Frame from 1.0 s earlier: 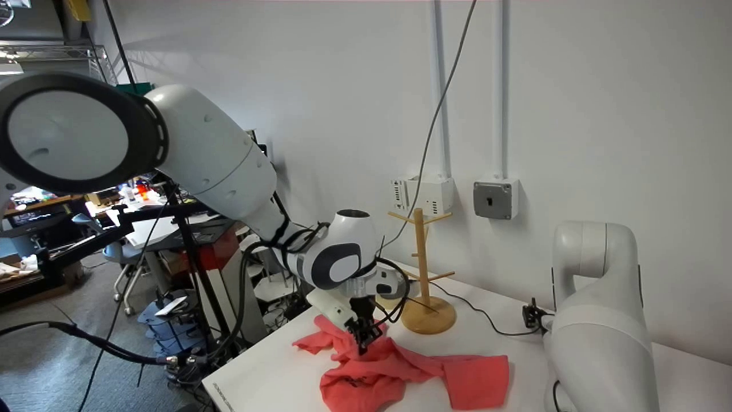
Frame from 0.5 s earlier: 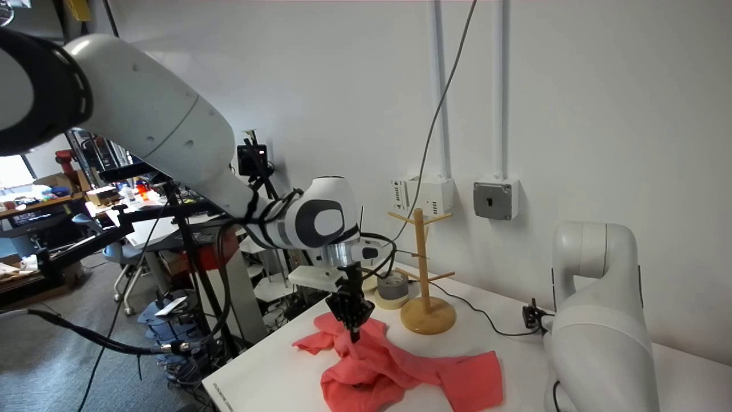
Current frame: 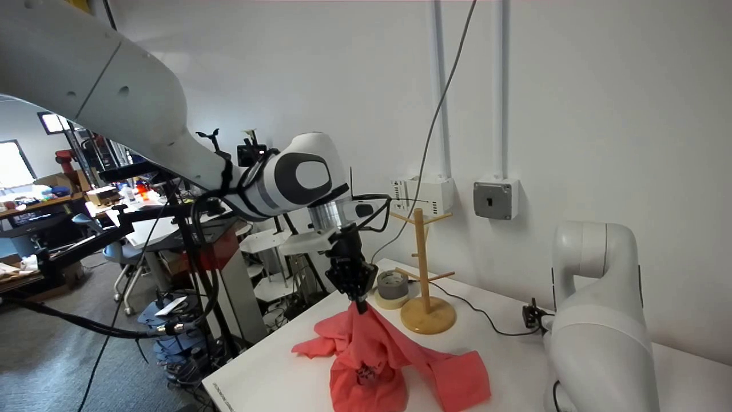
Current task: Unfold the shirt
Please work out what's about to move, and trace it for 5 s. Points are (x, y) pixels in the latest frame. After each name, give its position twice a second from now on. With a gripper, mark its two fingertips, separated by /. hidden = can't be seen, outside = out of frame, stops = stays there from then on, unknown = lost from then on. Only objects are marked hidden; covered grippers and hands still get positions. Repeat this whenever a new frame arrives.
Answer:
red long-sleeved shirt: (388, 360) (371, 339) (353, 318) (357, 328) (369, 327) (371, 351) (374, 377) stops
gripper: (364, 312)/(363, 311) (353, 246)/(352, 247) (326, 196)/(325, 196) (348, 207)/(347, 208) (367, 197)/(367, 198) (383, 263)/(382, 263) (431, 392)/(430, 391) outside outside (409, 389)/(378, 371) (355, 368)/(329, 348)

